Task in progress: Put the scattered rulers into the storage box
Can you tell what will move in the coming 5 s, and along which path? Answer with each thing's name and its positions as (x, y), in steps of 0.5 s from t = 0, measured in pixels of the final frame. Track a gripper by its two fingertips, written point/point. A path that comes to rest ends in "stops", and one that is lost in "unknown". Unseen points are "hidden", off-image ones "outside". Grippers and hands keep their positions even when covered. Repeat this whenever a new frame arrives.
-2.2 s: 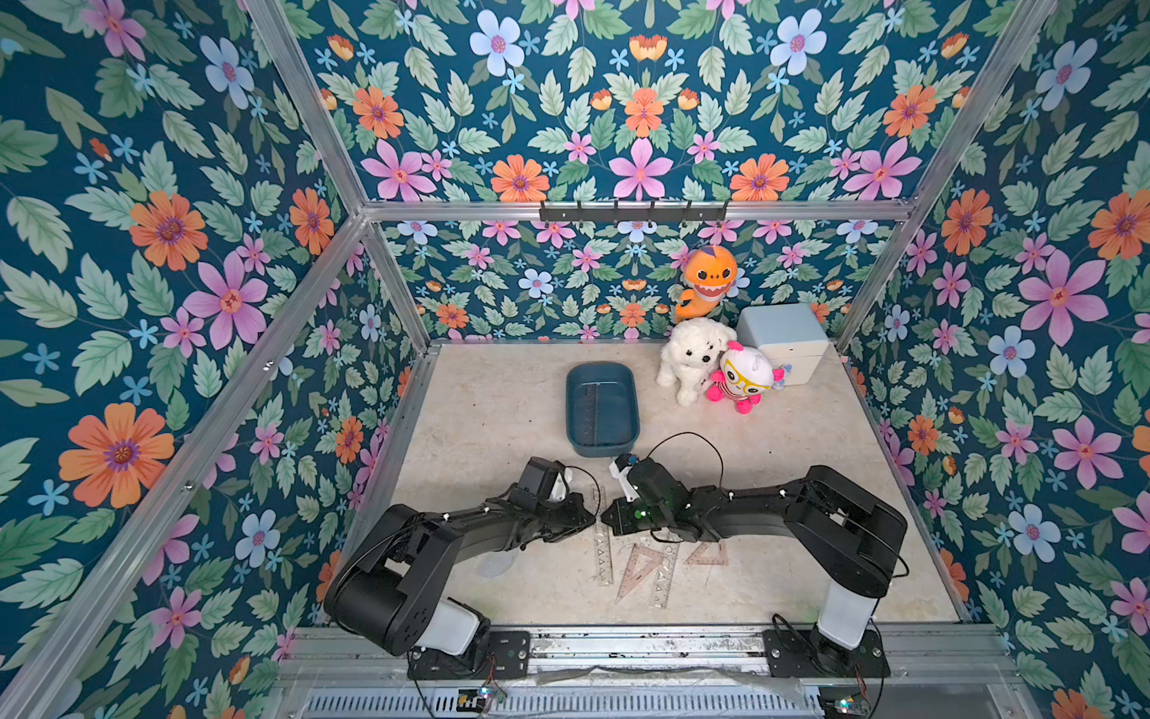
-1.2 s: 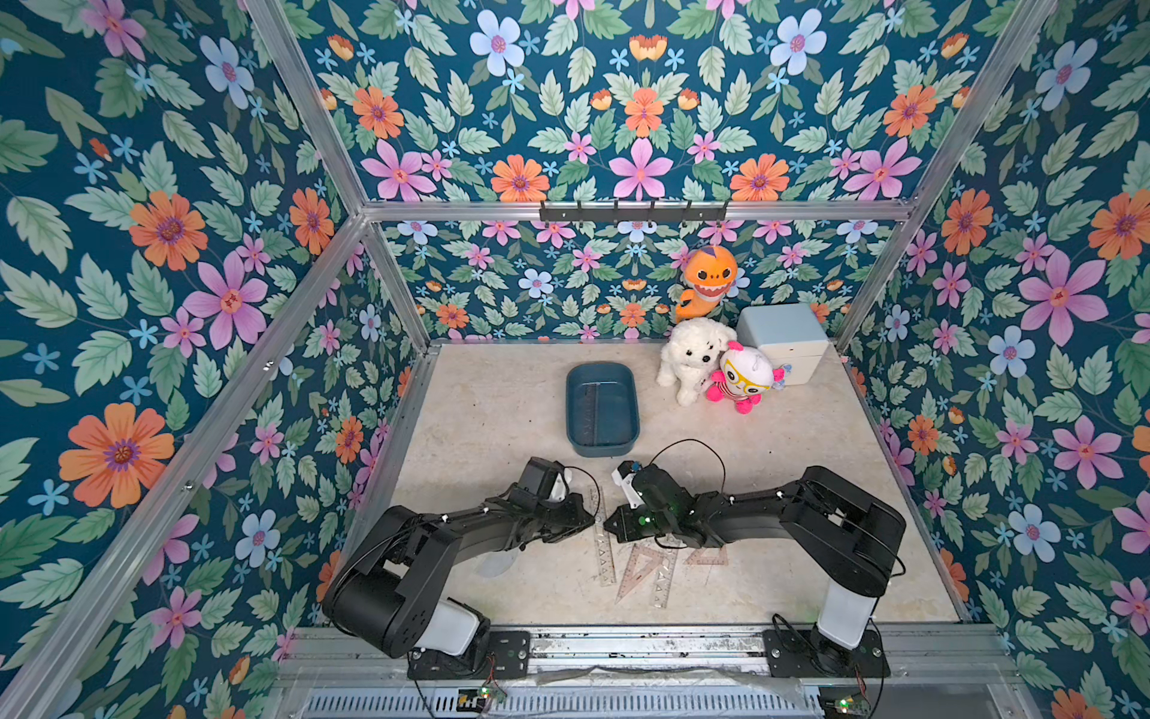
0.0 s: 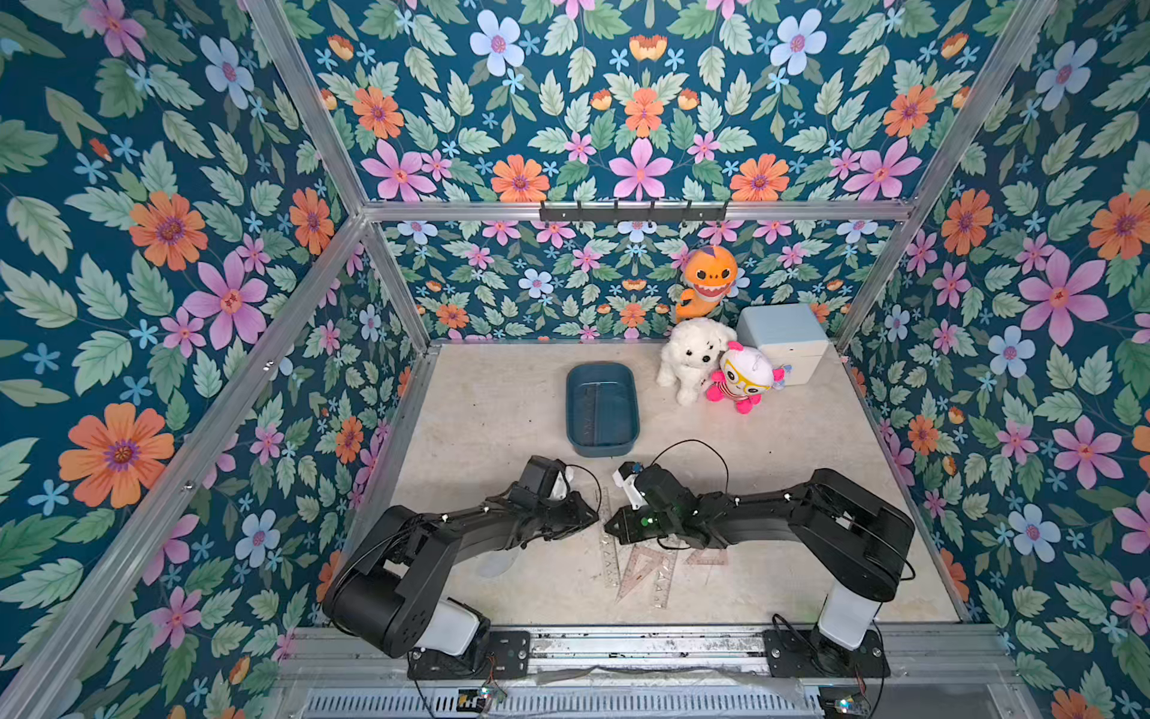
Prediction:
clear straight ruler: (607, 546) (604, 546) (598, 544) (601, 531) (610, 496) (615, 491) (616, 471) (618, 420) (623, 401) (622, 406) (621, 414)
left gripper: (600, 516)/(597, 521) (602, 514)/(598, 519) (603, 514)/(599, 519) (608, 504)/(605, 509) (617, 472)/(616, 478) (622, 471)/(621, 478) (619, 460)/(617, 467) (606, 433)/(605, 440) (594, 421)/(592, 430) stops
right gripper: (604, 525)/(606, 530) (605, 525)/(607, 530) (603, 523)/(605, 528) (617, 506)/(619, 511) (639, 451)/(641, 456) (634, 438)/(636, 443) (632, 422)/(633, 427) (634, 380)/(636, 386) (628, 357)/(630, 361) (623, 368)/(626, 372) (620, 389)/(624, 395)

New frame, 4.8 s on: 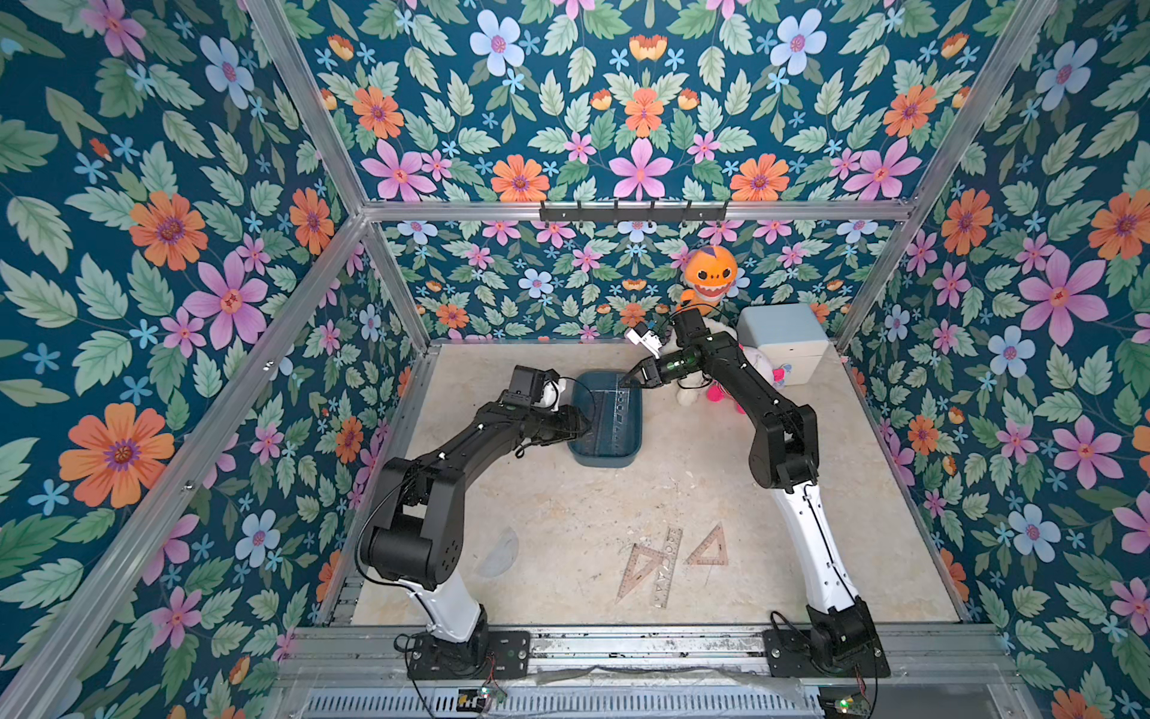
long pink triangle ruler: (640, 568) (640, 568) (640, 568) (640, 568) (640, 568) (640, 568) (640, 568) (640, 568) (636, 554) (638, 545) (639, 540)
left gripper: (591, 422)/(589, 430) (592, 435)/(589, 442) (592, 448)/(589, 455) (594, 461)/(591, 468) (601, 476)/(597, 483) (607, 490)/(604, 497) (613, 503)/(609, 510) (613, 510)/(609, 518) (613, 510)/(609, 518) (616, 506)/(612, 513) (620, 503)/(617, 510)
right gripper: (620, 379)/(624, 385) (621, 404)/(625, 410) (621, 428)/(626, 436) (623, 455)/(628, 464) (627, 493)/(634, 503) (632, 531)/(639, 541) (638, 570)/(645, 581) (640, 577)/(647, 588) (629, 563)/(638, 573) (636, 558)/(642, 569) (639, 552)/(644, 563)

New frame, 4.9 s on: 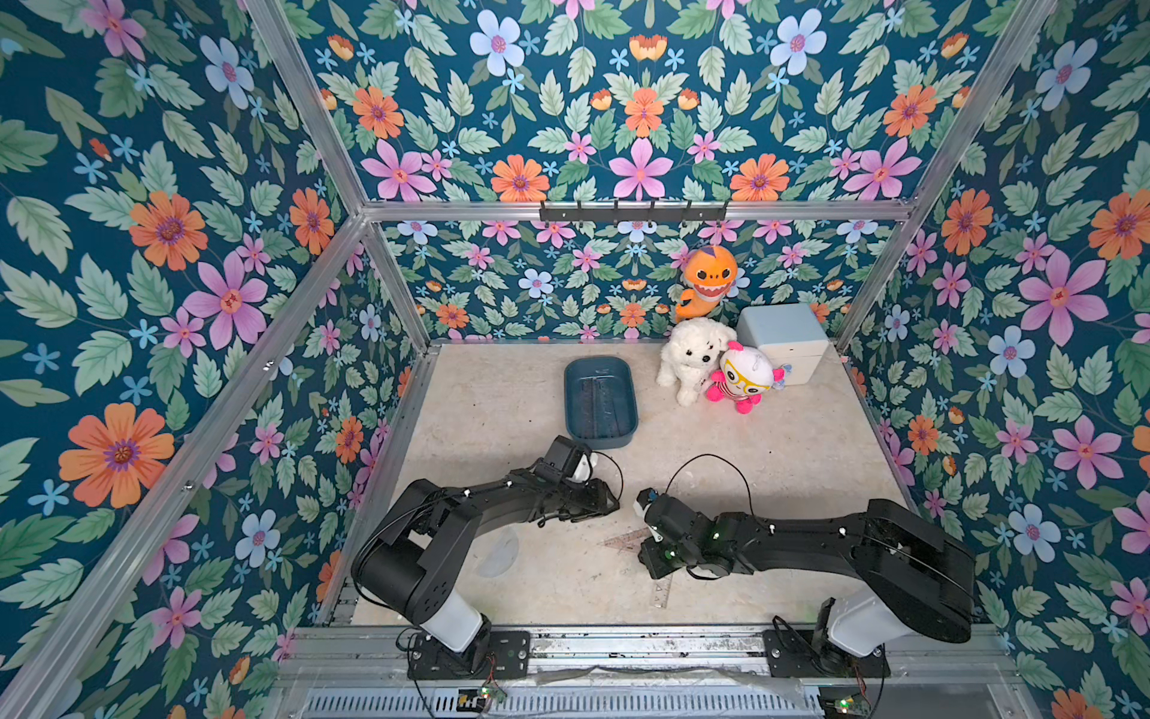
long pink triangle ruler: (638, 543) (641, 530) (640, 528) (638, 521) (635, 516) (632, 521) (634, 521) (632, 520) stops
right gripper: (638, 555)/(643, 566) (643, 539)/(649, 550) (652, 545)/(658, 555) (640, 530)/(647, 541) (657, 527)/(662, 538) (649, 509)/(654, 519) (646, 513)/(650, 521) (632, 521)/(635, 527) stops

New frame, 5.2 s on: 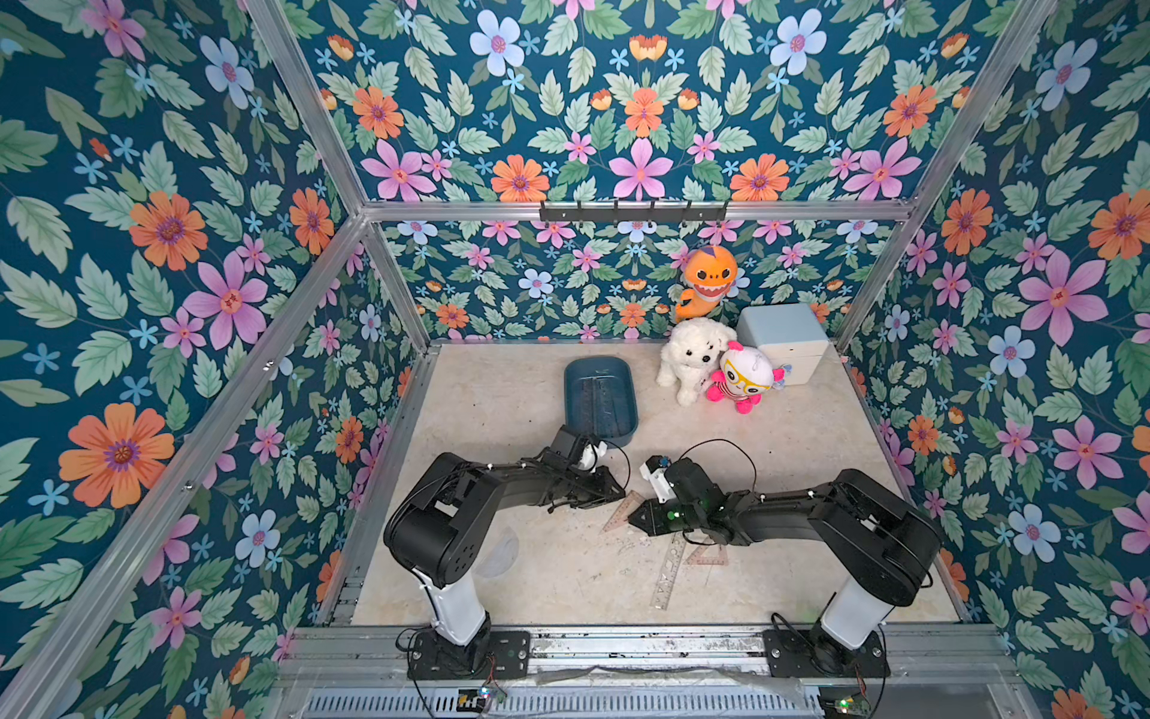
long pink triangle ruler: (627, 512) (627, 507) (631, 496) (611, 401) stops
left gripper: (625, 493)/(622, 498) (629, 490)/(625, 496) (629, 484)/(625, 489) (613, 399)/(611, 404) (616, 401)/(612, 407) (619, 402)/(614, 410) (619, 403)/(614, 412) (618, 403)/(613, 413) (629, 439)/(624, 449) (636, 478)/(631, 491) (637, 486)/(632, 497)
right gripper: (627, 518)/(631, 523) (627, 510)/(630, 516) (636, 505)/(638, 510) (656, 478)/(658, 484) (658, 474)/(660, 479) (660, 469)/(662, 475) (662, 465)/(664, 471) (663, 462)/(665, 467) (667, 525)/(670, 532) (663, 572)/(670, 581) (656, 562)/(663, 571)

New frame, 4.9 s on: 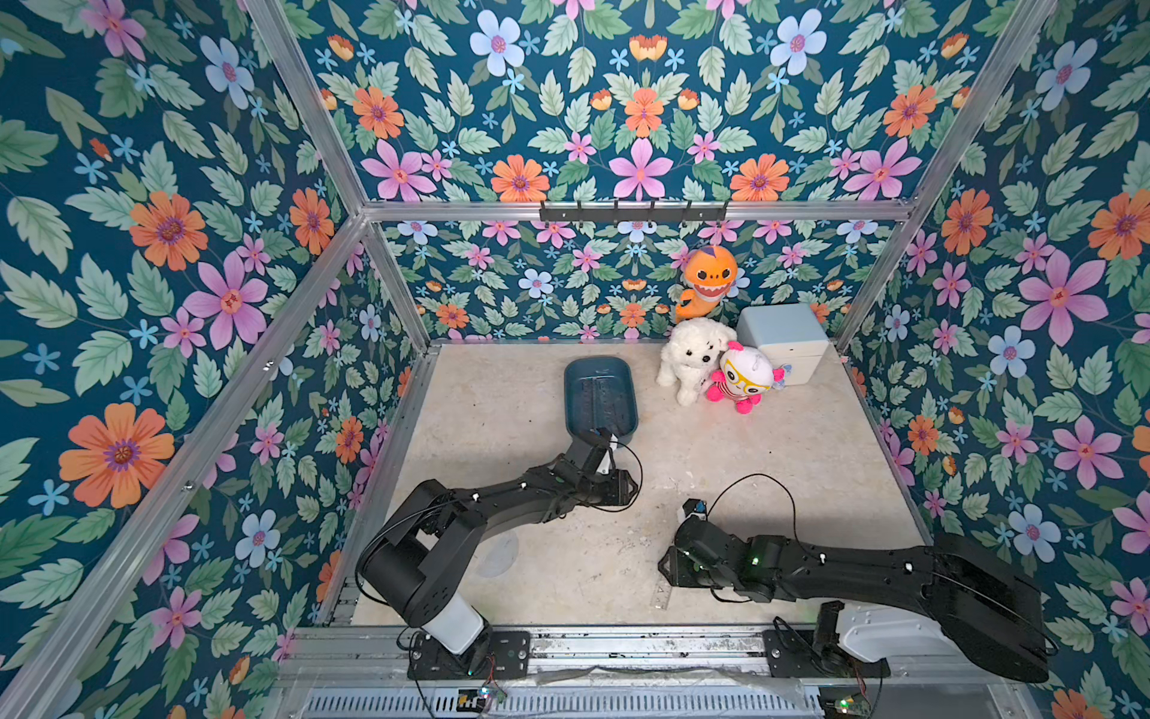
tinted stencil ruler: (668, 570) (663, 568) (656, 566) (654, 566) (654, 565) (654, 562) (653, 556) (643, 542) (632, 528) stops
left gripper: (638, 485)/(632, 496) (634, 489)/(629, 500) (636, 523)/(631, 530) (612, 509)/(606, 518) (596, 498)/(590, 509) (594, 498)/(589, 508) (592, 497)/(587, 506) (593, 496)/(588, 505) (603, 500)/(600, 508) (625, 509)/(622, 514) (635, 501)/(631, 506)
right gripper: (658, 564)/(665, 573) (650, 550)/(658, 559) (645, 552)/(652, 561) (640, 558)/(646, 569) (639, 563)/(644, 573) (637, 557)/(642, 567) (634, 542)/(639, 552) (626, 518)/(631, 528) (623, 503)/(628, 511) (636, 515)/(639, 522) (633, 519)/(636, 526)

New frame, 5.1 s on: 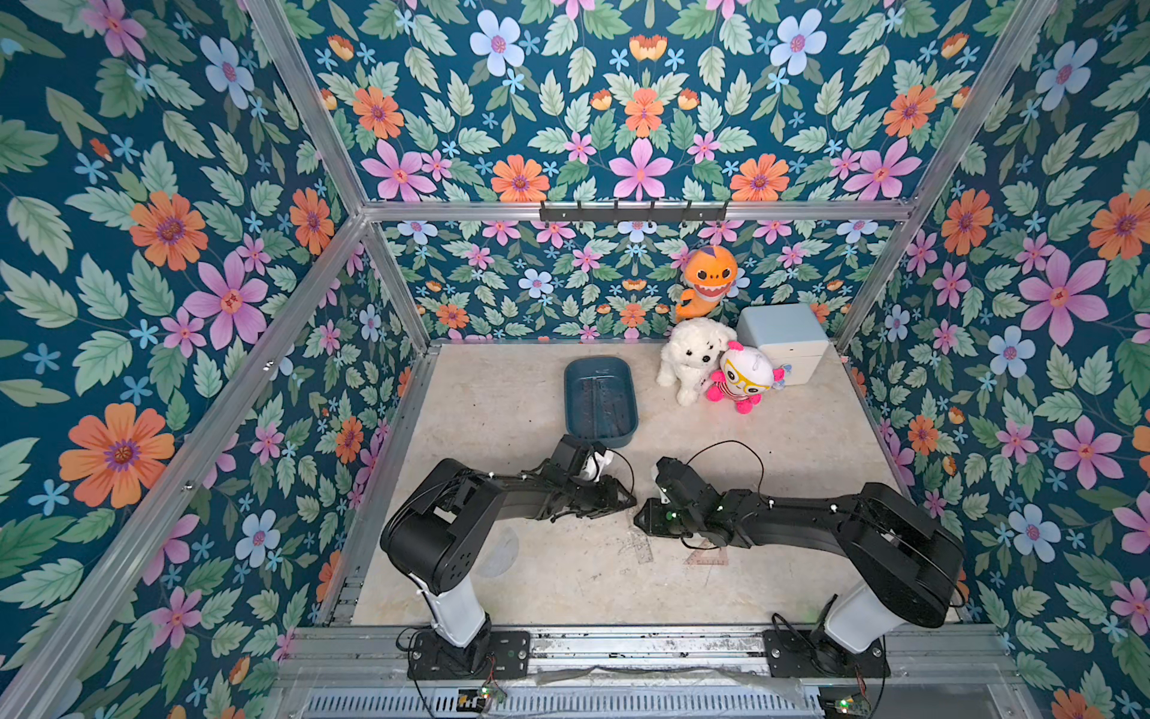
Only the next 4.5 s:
tinted stencil ruler: (638, 527) (638, 526) (636, 525) (636, 525) (635, 524) (633, 522) (630, 520) (627, 516) (627, 505) (623, 458)
left gripper: (636, 500)/(632, 505) (635, 499)/(631, 504) (634, 497)/(631, 503) (637, 496)/(633, 502) (637, 496)/(634, 502) (637, 496)/(634, 502) (640, 496)/(637, 502) (638, 499)/(635, 506) (634, 492)/(630, 498) (626, 443)/(624, 449)
right gripper: (632, 519)/(636, 527) (637, 519)/(641, 527) (639, 518)/(642, 525) (639, 515)/(642, 522) (635, 515)/(639, 522) (634, 516)/(637, 523) (633, 516)/(635, 522) (632, 516)/(634, 521) (640, 503)/(644, 509) (638, 473)/(640, 479)

